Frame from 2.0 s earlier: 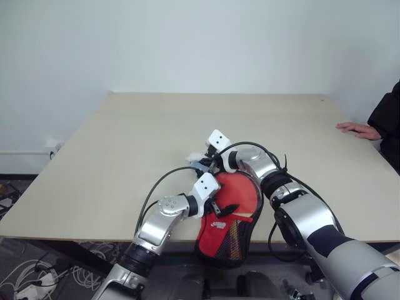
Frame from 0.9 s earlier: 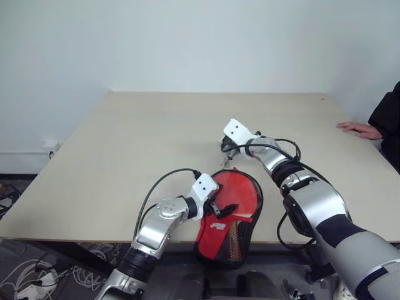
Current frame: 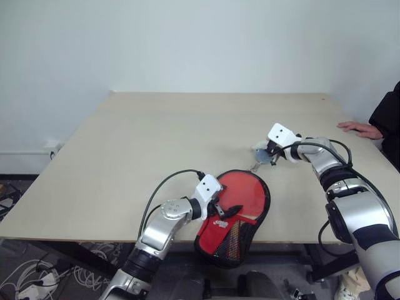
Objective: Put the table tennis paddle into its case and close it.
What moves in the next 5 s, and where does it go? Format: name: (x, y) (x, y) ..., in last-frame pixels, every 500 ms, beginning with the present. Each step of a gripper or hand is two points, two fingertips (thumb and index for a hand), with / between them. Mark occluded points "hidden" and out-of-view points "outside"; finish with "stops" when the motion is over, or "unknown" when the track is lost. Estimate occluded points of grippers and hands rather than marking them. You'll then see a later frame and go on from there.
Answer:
red and black paddle case: (233, 217) (233, 217) (233, 217) (234, 217) (236, 218) (237, 218) (238, 220) stops
red table tennis paddle: (240, 202) (240, 202) (240, 202) (241, 203) (243, 203) (244, 204) (246, 205) stops
blue and white plush keychain: (263, 154) (261, 148) (261, 146) (270, 153) (284, 165) (291, 188) (292, 220) (281, 237) (272, 249) (265, 263) (260, 276)
right gripper: (264, 150)/(266, 146) (260, 145)/(263, 142) (260, 144)/(263, 142) (270, 150)/(273, 147) (284, 162)/(288, 157) (293, 187)/(296, 177) (297, 222)/(295, 210) (289, 242)/(286, 229) (282, 256)/(278, 241) (276, 271)/(272, 256) (273, 285)/(268, 267)
human hand: (356, 134)/(343, 130) (357, 134)/(343, 129) (357, 134)/(343, 129) (359, 135)/(345, 130) (362, 136)/(348, 131) (362, 137)/(348, 132) (366, 138)/(352, 133) (368, 140)/(355, 135) (371, 141)/(357, 136) stops

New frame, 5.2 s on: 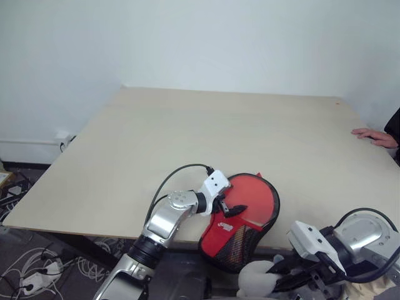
red and black paddle case: (240, 221) (240, 221) (239, 221) (237, 221) (238, 221) (238, 221) (236, 221) (235, 221) (235, 203) (240, 169) (243, 163)
red table tennis paddle: (248, 207) (248, 207) (247, 206) (243, 206) (244, 207) (243, 207) (241, 207) (239, 207) (237, 189) (240, 160) (245, 155)
blue and white plush keychain: (258, 281) (259, 283) (233, 291) (229, 279) (244, 271) (252, 269) (250, 277) (236, 277) (247, 275) (251, 244) (239, 215)
left gripper: (248, 206)/(233, 186) (248, 205)/(233, 185) (246, 205)/(231, 184) (234, 205)/(221, 185) (214, 193)/(201, 173) (201, 187)/(188, 168) (199, 191)/(184, 172) stops
right gripper: (272, 290)/(267, 272) (274, 267)/(261, 234) (278, 211)/(273, 183) (280, 195)/(285, 174) (276, 203)/(282, 184) (270, 206)/(277, 191) (260, 204)/(271, 196) (261, 195)/(267, 196) (262, 172)/(265, 175) (264, 140)/(267, 142) (267, 141)/(270, 143)
human hand: (371, 142)/(358, 137) (370, 142)/(357, 137) (369, 141)/(356, 136) (366, 139)/(353, 134) (369, 140)/(355, 135) (369, 140)/(355, 135) (366, 139)/(352, 134) (362, 138)/(349, 133) (361, 136)/(347, 130) (360, 134)/(346, 128) (354, 132)/(341, 127)

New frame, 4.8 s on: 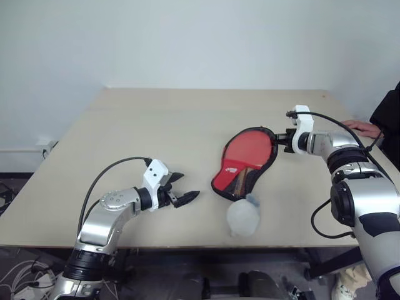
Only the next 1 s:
blue and white plush keychain: (243, 216) (233, 214) (234, 214)
right gripper: (270, 138)/(272, 140) (262, 145)/(266, 146) (259, 143)/(270, 152)
human hand: (358, 133)/(344, 127) (349, 130)/(336, 126) (351, 131)/(338, 127)

